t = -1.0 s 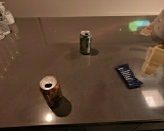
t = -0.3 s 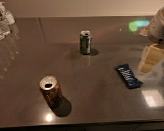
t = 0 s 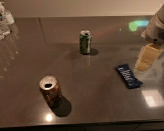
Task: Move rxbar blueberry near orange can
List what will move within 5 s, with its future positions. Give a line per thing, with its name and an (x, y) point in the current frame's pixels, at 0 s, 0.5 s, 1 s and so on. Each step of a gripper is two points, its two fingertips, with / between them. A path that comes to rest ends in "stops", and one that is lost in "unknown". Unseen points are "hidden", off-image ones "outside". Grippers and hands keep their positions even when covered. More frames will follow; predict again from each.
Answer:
blue rxbar blueberry snack bar: (129, 76) (129, 76) (129, 76) (129, 76) (129, 76) (129, 76) (129, 76) (129, 76) (129, 75) (119, 75) (105, 76)
robot gripper with beige fingers: (138, 72)/(142, 36) (134, 74)/(146, 43) (130, 77)/(146, 51) (125, 81)/(143, 57) (120, 85)/(141, 64) (121, 86)/(141, 67) (121, 87)/(140, 69) (125, 84)/(135, 73) (128, 82)/(132, 75) (119, 82)/(123, 75) (107, 84)/(111, 76)

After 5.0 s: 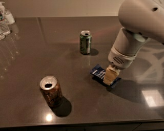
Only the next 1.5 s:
blue rxbar blueberry snack bar: (105, 76) (91, 81) (82, 85) (78, 88)
robot gripper with beige fingers: (107, 84)/(111, 76) (94, 89)/(98, 81) (85, 92)/(89, 84) (81, 96)/(85, 87)

